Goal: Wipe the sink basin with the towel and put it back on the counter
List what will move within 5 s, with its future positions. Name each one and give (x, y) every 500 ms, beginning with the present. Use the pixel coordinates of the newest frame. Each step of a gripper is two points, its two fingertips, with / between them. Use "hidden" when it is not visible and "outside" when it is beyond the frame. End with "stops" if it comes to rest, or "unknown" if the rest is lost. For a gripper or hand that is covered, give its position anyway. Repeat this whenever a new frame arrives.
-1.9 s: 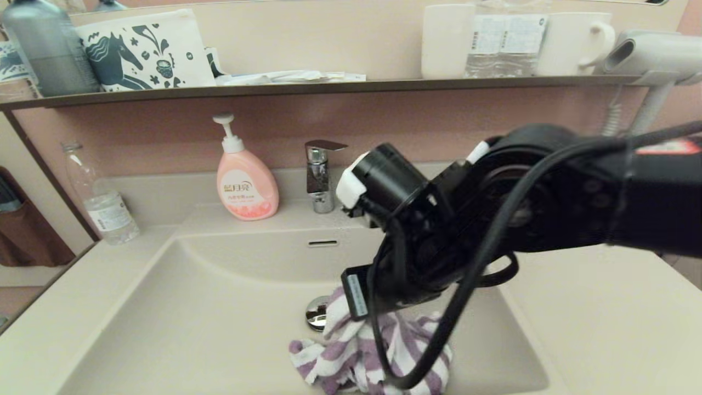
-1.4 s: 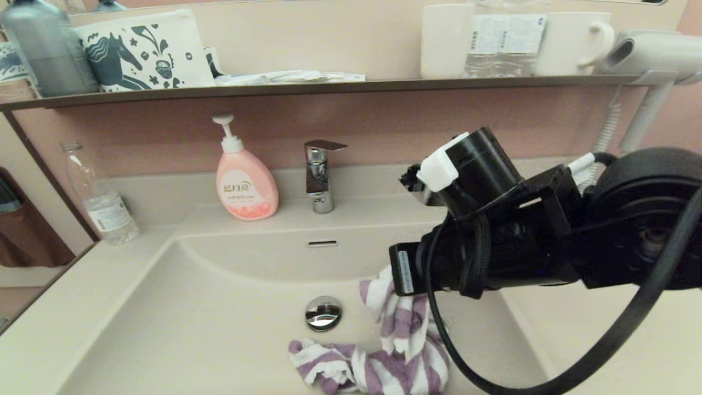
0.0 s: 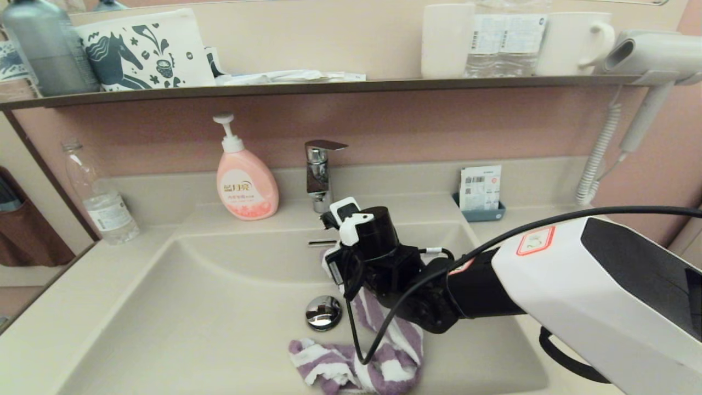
purple and white striped towel: (369, 335) (368, 335) (371, 333) (375, 332) (367, 346) (367, 342) (369, 333) (382, 325) (396, 318) (390, 324) (383, 329)
robot's right gripper: (336, 240)/(337, 240) (349, 248)/(350, 247) (374, 231)/(374, 231) (389, 241)/(389, 241) (345, 267)/(346, 267) (325, 250)/(326, 249) (350, 235)/(351, 235) (397, 231)/(397, 230) (437, 222)/(438, 222) (420, 226)/(420, 225) (358, 227)/(359, 227)

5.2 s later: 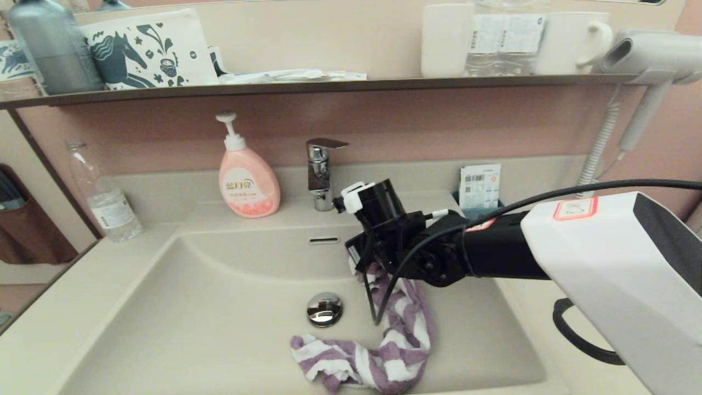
purple and white striped towel: (381, 331) (401, 335) (422, 338) (432, 337) (422, 326) (411, 316) (399, 291) (388, 278) (379, 286) (375, 292) (375, 295)
robot's right gripper: (364, 228)/(364, 228) (431, 223)/(432, 222) (519, 271)/(519, 270) (536, 334)/(537, 332) (518, 304)/(519, 304) (483, 239)/(484, 238) (426, 157)/(427, 157) (416, 112)/(417, 112) (381, 160)/(382, 160) (370, 197)/(371, 197) (367, 209)/(367, 209)

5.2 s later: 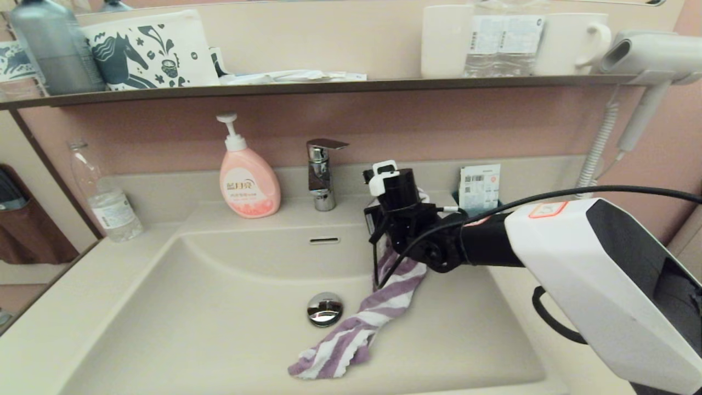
purple and white striped towel: (375, 296) (387, 293) (389, 291) (386, 289) (379, 287) (382, 288) (388, 292) (398, 287) (486, 275) (582, 268) (611, 272)
robot's right gripper: (384, 203)/(384, 203) (434, 205)/(435, 205) (434, 194)/(435, 194) (389, 196)/(390, 196) (347, 227)/(347, 227) (386, 210)/(387, 210) (418, 204)/(419, 204) (459, 199)/(459, 199) (576, 157)/(578, 157) outside outside

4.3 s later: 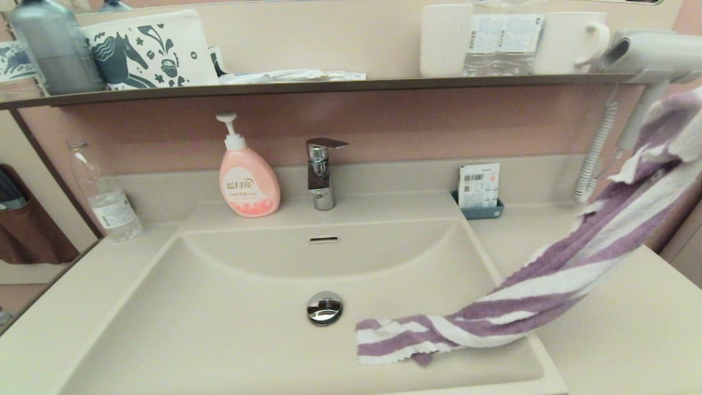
purple and white striped towel: (568, 267) (597, 270) (626, 274) (642, 276) (634, 289) (623, 309) (619, 317) (618, 317) (619, 315) (617, 322) (616, 326)
robot's right gripper: outside outside outside outside (685, 161)/(687, 161) (680, 300)/(682, 300) (598, 287)/(600, 287) (611, 280)/(613, 280) (596, 276)/(639, 282) (629, 282)/outside (630, 287)/outside

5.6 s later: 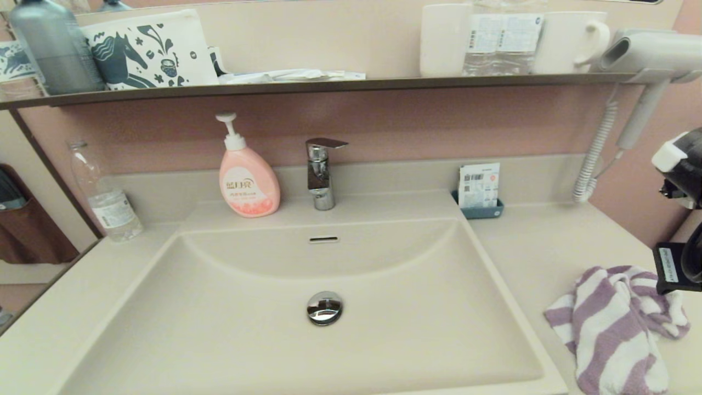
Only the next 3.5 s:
robot's right gripper: (653, 286)/outside (672, 281)/(674, 281) outside outside outside outside outside outside

